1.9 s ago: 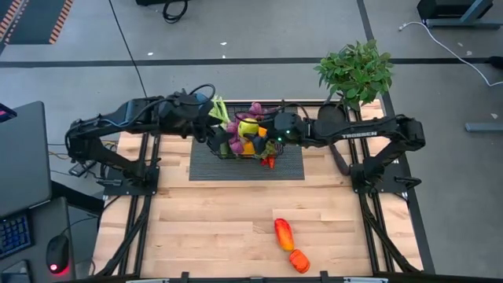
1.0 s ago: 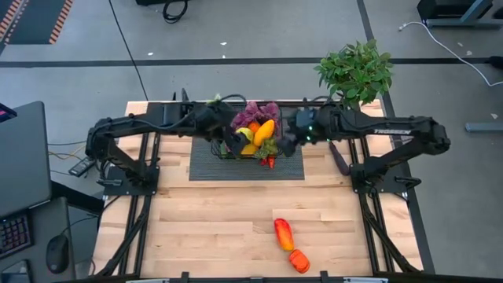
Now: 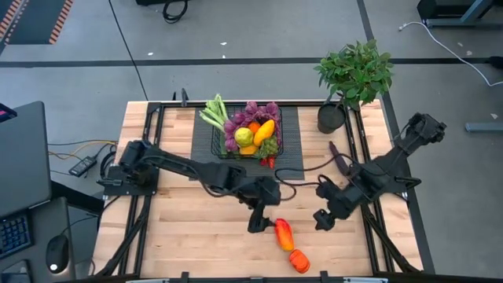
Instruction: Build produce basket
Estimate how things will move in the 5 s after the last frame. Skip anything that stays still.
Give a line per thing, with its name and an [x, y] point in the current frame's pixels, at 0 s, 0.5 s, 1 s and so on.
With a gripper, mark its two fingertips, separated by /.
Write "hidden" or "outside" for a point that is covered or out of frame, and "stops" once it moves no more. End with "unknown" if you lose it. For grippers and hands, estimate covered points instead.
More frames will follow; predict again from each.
red-orange mango: [284, 234] [284, 234] [284, 235] [286, 235] [282, 218] [268, 177] [254, 139] [236, 125] [223, 127] [222, 133] [216, 137]
robot's left gripper: [278, 204]/[275, 226] [285, 217]/[273, 237] [288, 219]/[275, 237] [286, 221]/[274, 237] [284, 226]/[277, 240] [274, 192]/[271, 205] [239, 141]/[249, 149] [223, 128]/[235, 132] [214, 134]/[228, 138] [211, 137]/[225, 145] [214, 129]/[227, 142]
robot's right gripper: [318, 228]/[331, 219] [318, 237]/[333, 230] [318, 243]/[332, 236] [317, 242]/[331, 236] [316, 241]/[330, 235] [313, 236]/[326, 230] [309, 228]/[321, 220] [319, 232]/[328, 217] [319, 222]/[328, 206] [317, 220]/[329, 208] [313, 220]/[327, 213]

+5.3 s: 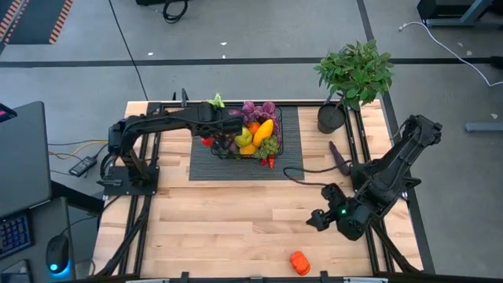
red-orange mango: [214, 137] [215, 137] [215, 137] [216, 137] [219, 136] [215, 135] [204, 138] [198, 139] stops
orange bell pepper: [299, 263] [299, 263] [299, 263] [299, 263] [299, 263] [299, 263] [299, 263] [299, 263] [298, 259] [295, 250] [291, 241]
robot's left gripper: [203, 123]/[217, 138] [202, 128]/[218, 142] [183, 129]/[200, 142] [204, 138]/[219, 148] [215, 145]/[231, 152] [217, 142]/[233, 149] [204, 135]/[220, 145] [206, 140]/[221, 151] [203, 151]/[217, 163] [205, 166]/[218, 180] [198, 166]/[211, 180]
robot's right gripper: [308, 222]/[323, 217] [301, 255]/[314, 245] [303, 255]/[315, 244] [307, 260]/[320, 249] [310, 263]/[323, 253] [310, 263]/[323, 253] [311, 262]/[323, 252] [309, 264]/[322, 255] [305, 265]/[318, 256] [298, 273]/[310, 261] [289, 260]/[301, 251]

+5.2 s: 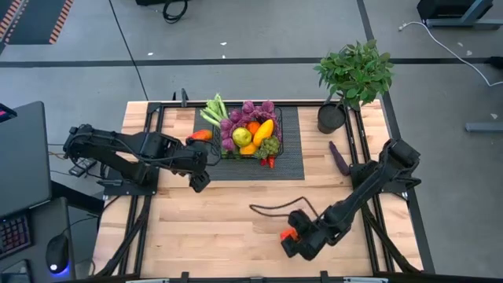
orange bell pepper: [290, 237] [271, 164] [267, 125] [257, 123] [253, 123] [251, 123] [251, 123] [251, 123] [251, 123] [250, 124] [248, 127]
robot's left gripper: [196, 163]/[208, 178] [181, 133]/[198, 144] [172, 120]/[191, 129] [175, 119]/[192, 131] [177, 112]/[191, 127] [172, 119]/[185, 135] [189, 125]/[201, 139] [194, 127]/[201, 142] [197, 129]/[203, 144] [197, 130]/[204, 144] [196, 135]/[202, 147]
robot's right gripper: [286, 247]/[297, 240] [268, 177]/[277, 170] [266, 134]/[274, 125] [256, 128]/[266, 119] [251, 128]/[262, 119] [255, 125]/[267, 115] [257, 129]/[269, 121] [259, 131]/[271, 123] [260, 129]/[272, 121] stops

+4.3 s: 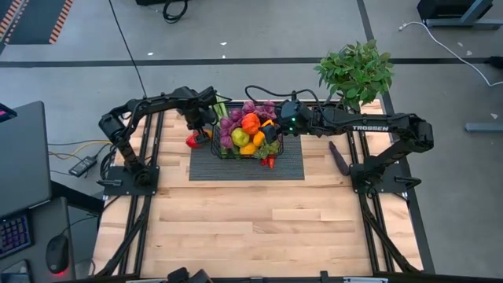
red-orange mango: [199, 138] [199, 138] [199, 140] [195, 138] [200, 121] [207, 101] [227, 106] [229, 119] [232, 111] stops
orange bell pepper: [251, 123] [248, 126] [248, 127] [247, 127] [245, 132] [242, 138] [241, 139] [248, 143] stops
yellow-green pear: [240, 137] [238, 138] [237, 139] [237, 139] [232, 143] [226, 147] stops
robot's left gripper: [197, 130]/[203, 144] [194, 135]/[200, 149] [198, 137]/[201, 145] [195, 134]/[198, 140] [187, 129]/[191, 136] [203, 96]/[209, 102] [223, 100]/[228, 106] [231, 115]/[234, 122] [232, 98]/[239, 109] [232, 99]/[241, 112] [229, 75]/[240, 89]
robot's right gripper: [260, 128]/[272, 121] [260, 127]/[273, 120] [260, 127]/[272, 120] [260, 128]/[272, 121] [260, 128]/[272, 121] [260, 128]/[272, 122] [260, 129]/[272, 123] [261, 131]/[273, 125] [269, 133]/[282, 127] [306, 140]/[322, 134] [321, 160]/[337, 154]

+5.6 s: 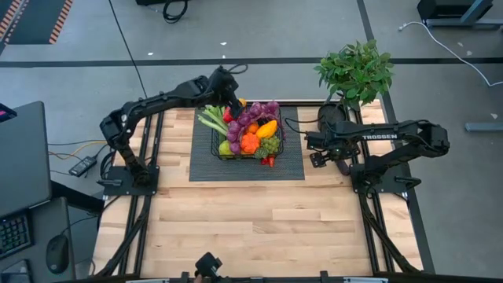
long purple eggplant: [340, 160] [340, 160] [340, 160] [340, 160] [340, 160] [331, 154] [311, 140] [290, 126] [270, 113] [263, 121] [257, 119]
robot's left gripper: [230, 93]/[241, 103] [230, 102]/[241, 113] [228, 108]/[238, 118] [230, 99]/[241, 107] [240, 93]/[250, 103] [244, 97]/[253, 108] [225, 105]/[234, 117] [198, 102]/[209, 114] [189, 90]/[200, 102] [183, 84]/[195, 95] [181, 87]/[193, 98]
robot's right gripper: [323, 165]/[340, 160] [326, 164]/[343, 159] [327, 164]/[343, 159] [329, 162]/[345, 157] [328, 165]/[344, 161] [324, 167]/[339, 163] [319, 165]/[324, 163] [295, 147]/[300, 145] [269, 121]/[273, 115] [261, 127]/[262, 120] [254, 120]/[257, 112]

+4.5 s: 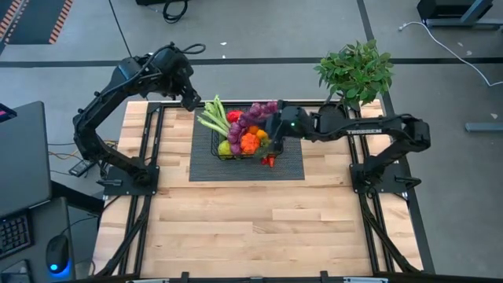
robot's left gripper: [183, 84]/[195, 95] [181, 87]/[193, 98] [181, 87]/[193, 98] [184, 87]/[195, 97] [215, 85]/[221, 93] [213, 119]/[213, 119] [192, 132]/[192, 132] [190, 144]/[190, 144] [194, 153]/[194, 153] [196, 156]/[196, 156] [197, 156]/[197, 157]
robot's right gripper: [261, 127]/[262, 120] [254, 120]/[257, 112] [250, 120]/[257, 107] [251, 119]/[259, 108] [268, 116]/[273, 110] [294, 128]/[294, 127] [310, 136]/[310, 136] [312, 143]/[312, 143] [311, 147]/[311, 147] [310, 148]/[310, 148] [309, 156]/[309, 155]

